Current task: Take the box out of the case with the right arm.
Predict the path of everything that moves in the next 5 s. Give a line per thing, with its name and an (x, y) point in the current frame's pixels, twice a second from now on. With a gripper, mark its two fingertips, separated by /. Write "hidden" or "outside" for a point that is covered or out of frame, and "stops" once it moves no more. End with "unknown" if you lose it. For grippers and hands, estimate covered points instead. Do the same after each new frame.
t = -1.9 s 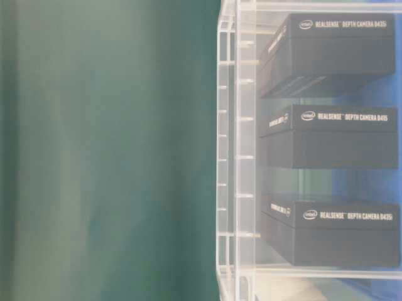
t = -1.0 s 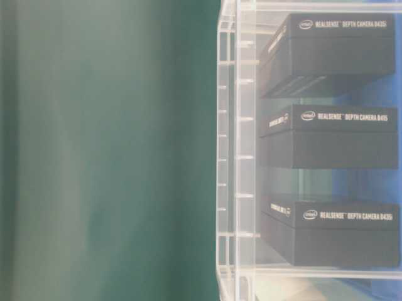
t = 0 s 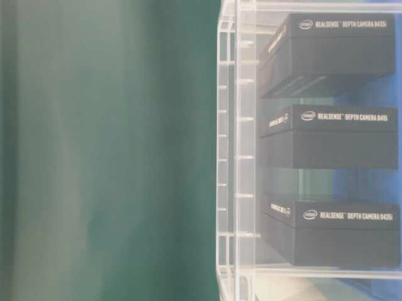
robot's right gripper: outside outside outside outside outside outside outside outside outside outside (150, 100)/(157, 27)

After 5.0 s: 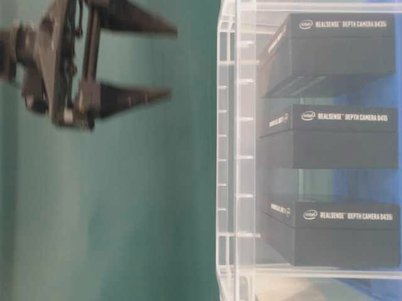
robot's right gripper: (149, 102)/(157, 30) (150, 174)/(161, 100) (151, 182)/(163, 109) (153, 184)/(165, 110) (153, 184)/(165, 110) (152, 183)/(164, 110) (158, 184)/(169, 111) (182, 181)/(189, 107) (221, 184)/(227, 111) (266, 181)/(270, 108) (277, 184)/(284, 110)

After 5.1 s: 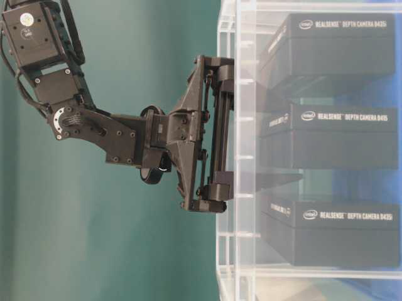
black RealSense D415 box: (330, 138) (330, 136) (320, 138) (245, 132) (146, 128) (114, 127) (111, 127) stops
robot's right gripper: (277, 185)/(284, 111) (288, 171)/(293, 116) (282, 174)/(286, 119) (214, 169)/(216, 115) (111, 159)/(114, 105) (80, 159)/(85, 104) stops

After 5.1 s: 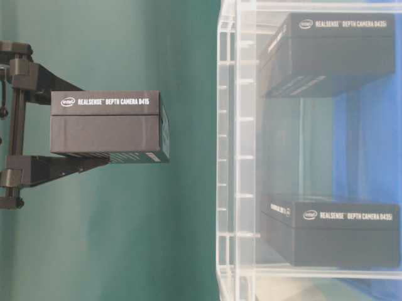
black RealSense D415 box: (110, 127) (101, 125) (77, 100) (76, 79) (105, 64) (252, 72) (373, 81) (384, 93) (384, 99) stops
robot's right gripper: (80, 160)/(84, 104) (71, 161)/(76, 100) (25, 150)/(37, 61) outside/(3, 10) (4, 119)/(18, 4) (203, 155)/(209, 44) (387, 152)/(401, 42) outside (401, 170)/outside (196, 157)/(212, 9) (66, 163)/(88, 16)

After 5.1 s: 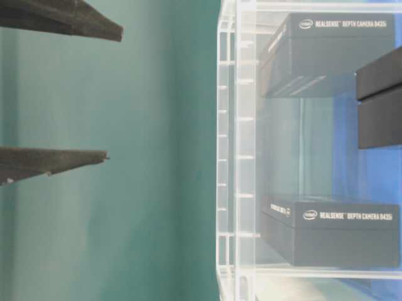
robot's right gripper: (67, 163)/(88, 16) (87, 93)/outside outside outside outside outside outside (139, 28)/outside (127, 175)/(141, 103) (159, 276)/(177, 197) (174, 282)/(191, 200)

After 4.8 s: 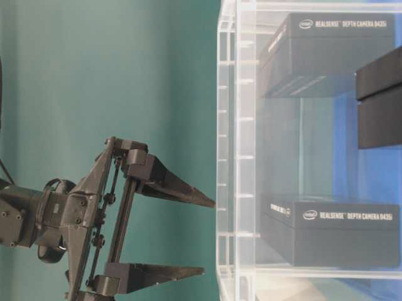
robot's right gripper: (175, 283)/(191, 201) (175, 280)/(191, 198) (175, 278)/(191, 196) (175, 277)/(191, 193) (175, 277)/(191, 193) (175, 278)/(191, 194) (175, 276)/(190, 193) (174, 276)/(190, 193) (175, 272)/(189, 191) (227, 269)/(239, 189) (268, 269)/(282, 190)

